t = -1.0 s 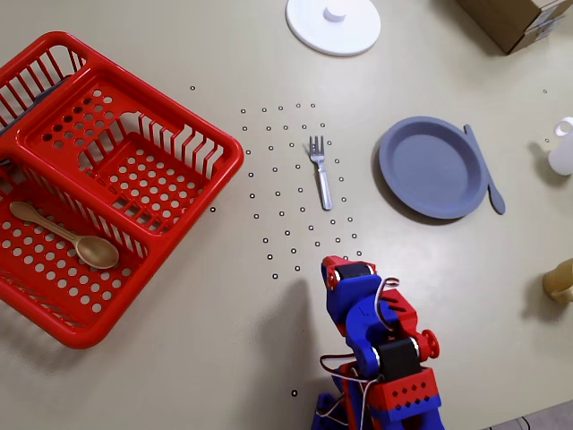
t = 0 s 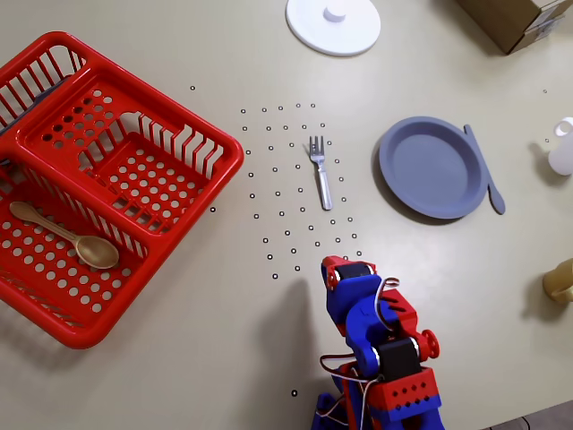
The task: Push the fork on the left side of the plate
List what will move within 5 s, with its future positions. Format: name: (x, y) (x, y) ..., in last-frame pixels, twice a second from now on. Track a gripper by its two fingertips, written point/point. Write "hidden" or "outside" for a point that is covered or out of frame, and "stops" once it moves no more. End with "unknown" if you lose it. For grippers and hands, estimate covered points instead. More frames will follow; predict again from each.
silver fork: (321, 172) (321, 172) (321, 172) hidden hidden hidden hidden (322, 172) (332, 172) (348, 172) (361, 173)
red and blue gripper: (322, 265)/(326, 262) (320, 266)/(323, 262) (323, 271)/(327, 267) (317, 247)/(321, 243) (302, 201)/(306, 197) (300, 183)/(303, 178) (307, 183)/(309, 178) (313, 183)/(315, 177) (326, 182)/(328, 177) (341, 182)/(343, 177) (354, 183)/(356, 177)

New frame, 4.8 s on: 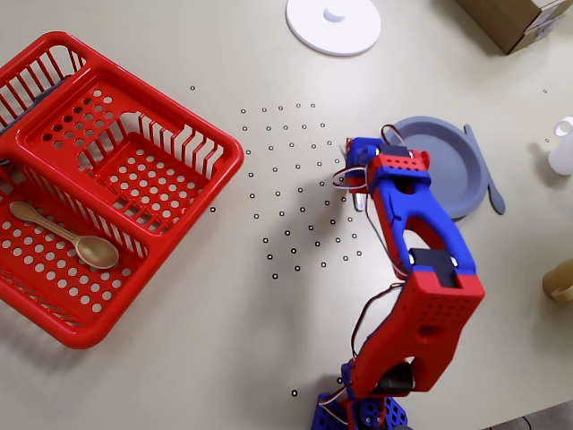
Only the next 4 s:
silver fork: (356, 173) (367, 173) stops
red and blue gripper: (350, 183)/(352, 177) (361, 183)/(363, 177) (353, 169)/(356, 164) (337, 188)/(341, 184) (328, 215)/(332, 211) (324, 241)/(329, 237) (325, 261)/(329, 256) stops

